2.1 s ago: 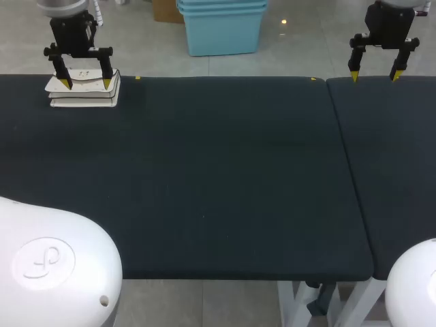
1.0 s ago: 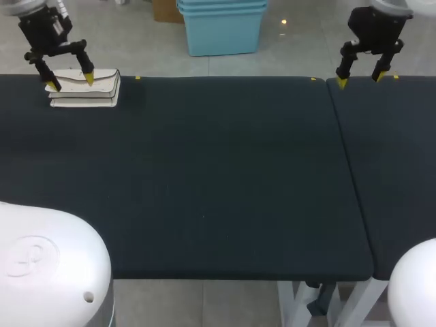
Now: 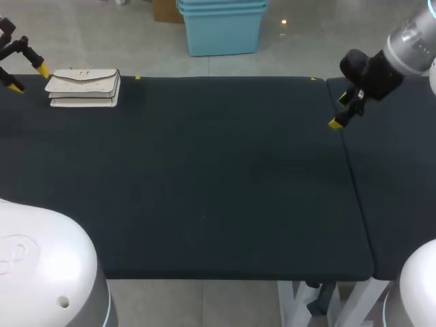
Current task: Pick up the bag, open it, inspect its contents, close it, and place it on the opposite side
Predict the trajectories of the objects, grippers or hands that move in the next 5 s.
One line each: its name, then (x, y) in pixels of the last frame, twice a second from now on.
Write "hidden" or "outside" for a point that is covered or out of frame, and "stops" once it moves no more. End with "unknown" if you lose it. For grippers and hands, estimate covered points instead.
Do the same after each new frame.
white handbag: (84, 88) (84, 88) (84, 88) (84, 88) (84, 88) (84, 88) (84, 88) (89, 93) (92, 96) (98, 103) (116, 118)
robot's left gripper: (31, 79) (30, 76) (29, 73) (27, 71) (32, 75) (40, 79) (49, 81) (55, 90) (58, 92) (64, 95) (86, 111)
robot's right gripper: (339, 111) (335, 117) (323, 125) (317, 122) stops

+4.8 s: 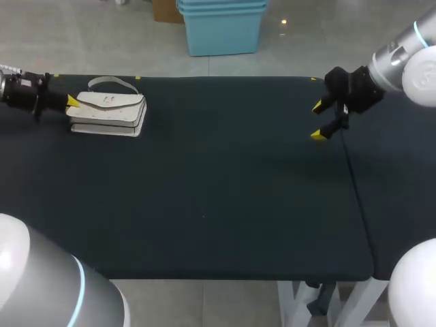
white handbag: (107, 112) (130, 126) (148, 135) (156, 138) (169, 142) (192, 147) (214, 149) (229, 148) (233, 147) (237, 146) (238, 146)
robot's left gripper: (75, 107) (102, 116) (118, 116) (122, 117) (137, 127) (163, 134) (184, 143) (195, 141) (198, 140) (203, 137) (202, 136)

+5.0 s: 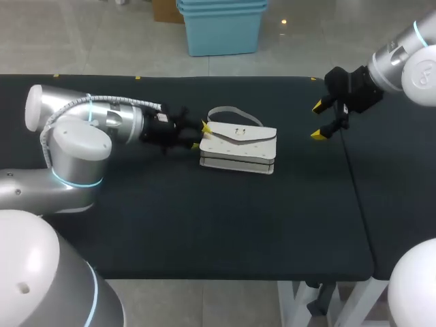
robot's left gripper: (202, 136) (184, 125) (168, 102) (163, 92) (165, 87) (175, 79) (175, 80) (186, 90) stops
robot's right gripper: (318, 121) (317, 116) (298, 113) (283, 127) (277, 126) (267, 142) (269, 148) (264, 151) stops

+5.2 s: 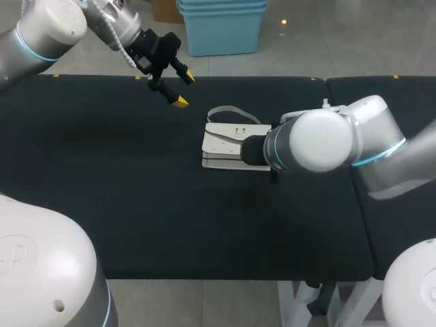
robot's left gripper: (186, 89) (189, 89) (195, 108) (209, 117) (218, 125) (225, 129) (230, 128) (227, 110) (224, 109) (222, 117) (230, 118)

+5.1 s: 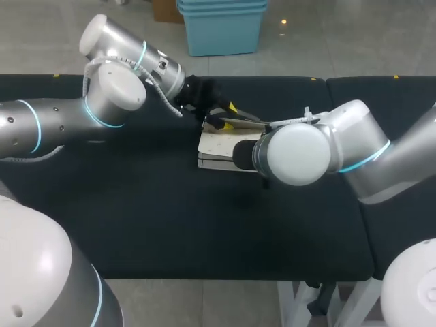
white handbag: (236, 144) (236, 142) (234, 140) (234, 138) (235, 132) (233, 128) (230, 127) (233, 127) stops
robot's left gripper: (231, 118) (231, 117) (231, 116) (231, 113) (233, 100) (229, 92) stops
robot's right gripper: (263, 154) (263, 154) (263, 154) (266, 143) (270, 126) (264, 114) (265, 109) (258, 107) (258, 111) (254, 121) (252, 120)

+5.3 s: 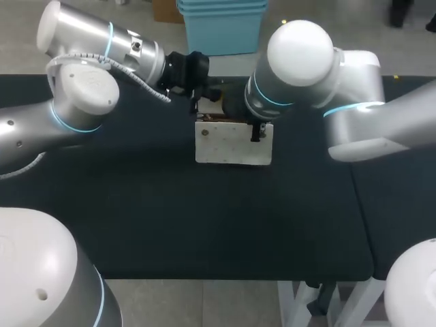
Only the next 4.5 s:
white handbag: (234, 126) (232, 128) (231, 128) (229, 128) (227, 129) (225, 129) (224, 130) stops
robot's left gripper: (226, 92) (225, 92) (225, 91) (223, 93) (219, 93) (219, 91) (219, 94) stops
robot's right gripper: (251, 115) (248, 118) (247, 123) (247, 123) (242, 118) (241, 127) (241, 128) (243, 126) (242, 128) (241, 133)

